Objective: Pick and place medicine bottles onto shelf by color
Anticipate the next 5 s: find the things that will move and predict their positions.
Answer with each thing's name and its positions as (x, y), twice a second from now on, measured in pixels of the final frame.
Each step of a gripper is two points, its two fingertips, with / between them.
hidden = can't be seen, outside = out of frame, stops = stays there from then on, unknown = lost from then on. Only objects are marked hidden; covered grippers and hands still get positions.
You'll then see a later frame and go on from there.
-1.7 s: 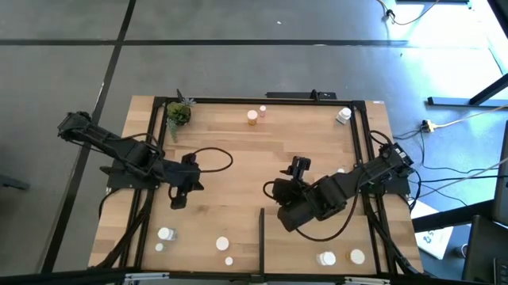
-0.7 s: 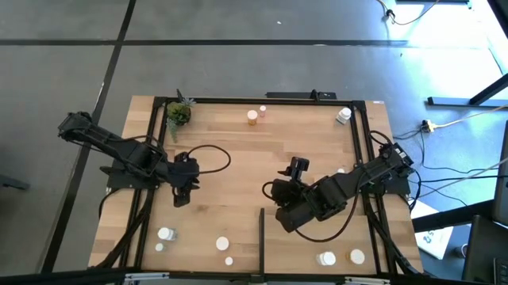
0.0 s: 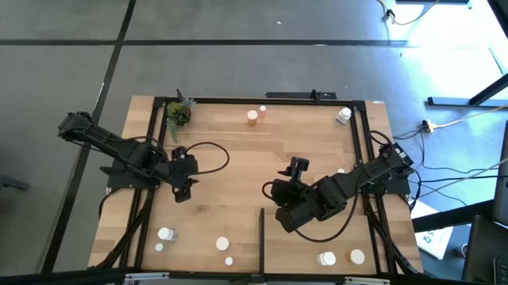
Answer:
robot's left gripper: (197, 174)/(198, 181) (191, 172)/(193, 180) (190, 173)/(191, 181) (191, 168)/(192, 175) stops

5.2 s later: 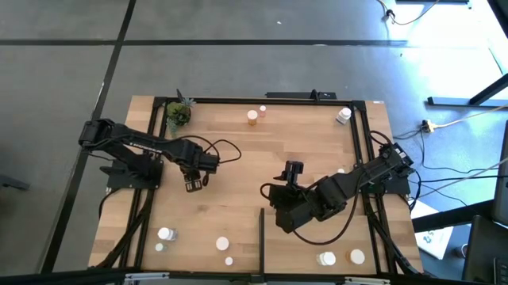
robot's left gripper: (192, 168)/(193, 175) (193, 167)/(195, 173) (189, 167)/(192, 174) (187, 166)/(191, 176) (189, 168)/(192, 178) (189, 169)/(192, 178) (190, 171)/(192, 176) (197, 171)/(199, 175) (211, 166)/(213, 171) (216, 162)/(217, 167) (229, 149)/(230, 154)
robot's right gripper: (272, 194)/(275, 178) (271, 197)/(273, 181) (269, 197)/(272, 181) (269, 198)/(272, 182) (269, 198)/(272, 182) (269, 198)/(272, 182) (269, 198)/(272, 182) (269, 198)/(272, 182) (269, 198)/(271, 182) (268, 199)/(269, 182) (279, 202)/(280, 185)

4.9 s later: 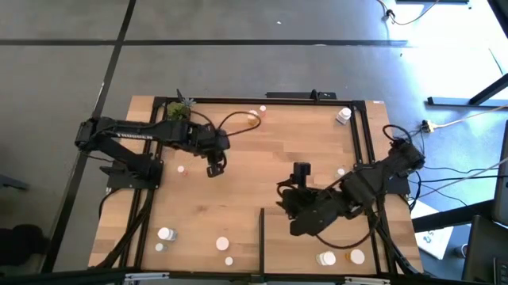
robot's left gripper: (224, 151)/(225, 156) (251, 153)/(251, 158) (251, 163)/(251, 167) (249, 165)/(249, 170) (249, 165)/(248, 170) (249, 165)/(248, 170) (248, 164)/(247, 170) (247, 159)/(247, 171) (249, 157)/(248, 169) (241, 159)/(241, 173) (215, 166)/(217, 180)
robot's right gripper: (277, 202)/(278, 185) (288, 209)/(288, 190) (292, 210)/(291, 192) (289, 189)/(295, 172) (291, 186)/(297, 169) (293, 206)/(296, 188) (296, 215)/(298, 197) (296, 215)/(298, 197) (295, 216)/(296, 198) stops

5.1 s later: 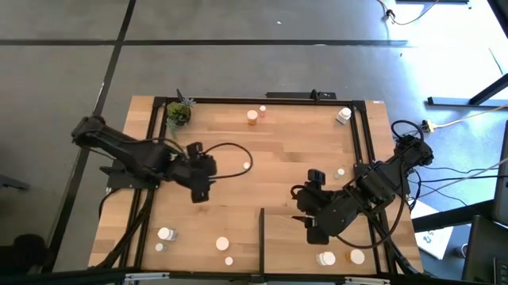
robot's left gripper: (212, 165)/(214, 180) (203, 166)/(205, 181) stops
robot's right gripper: (293, 218)/(293, 200) (287, 221)/(288, 203) (270, 174)/(275, 160) (254, 164)/(259, 150) (243, 174)/(243, 161) (245, 170)/(246, 157) (246, 172)/(247, 160) (246, 171)/(247, 159) (247, 169)/(248, 162) (248, 172)/(248, 166) (251, 181)/(251, 174)

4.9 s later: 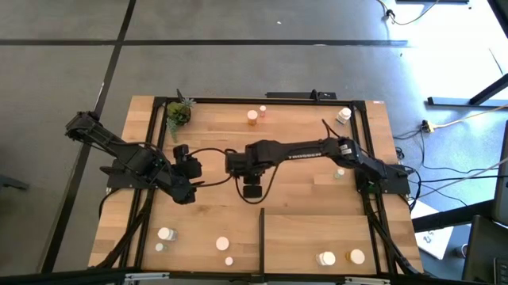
robot's left gripper: (201, 167)/(204, 181) (201, 167)/(204, 181) (203, 167)/(205, 182) (211, 180)/(211, 196) (210, 185)/(209, 201) (208, 195)/(206, 212) (208, 197)/(205, 213) (208, 197)/(205, 213) (208, 197)/(205, 213) (208, 197)/(205, 213) (205, 200)/(202, 216)
robot's right gripper: (249, 180)/(249, 173) (265, 174)/(266, 167) (281, 207)/(283, 200) (302, 244)/(305, 237) (300, 260)/(303, 254) (304, 264)/(306, 257) (302, 264)/(306, 256) (301, 263)/(306, 253) (301, 266)/(305, 256) (301, 263)/(306, 253) (291, 257)/(296, 246)

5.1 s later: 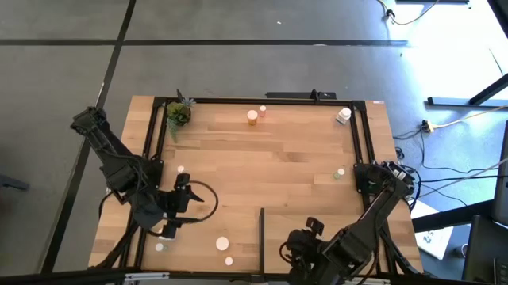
robot's left gripper: (203, 204)/(199, 220) (203, 216)/(198, 232) (209, 225)/(202, 240) (212, 227)/(206, 242) (213, 217)/(207, 231) (198, 181)/(200, 195) (183, 165)/(190, 177) (177, 167)/(184, 177) (179, 165)/(187, 174) (178, 164)/(185, 173) (180, 167)/(183, 171)
robot's right gripper: (286, 256)/(290, 244) (274, 242)/(277, 229) (266, 221)/(269, 208) (270, 224)/(273, 211) (273, 221)/(275, 208) stops

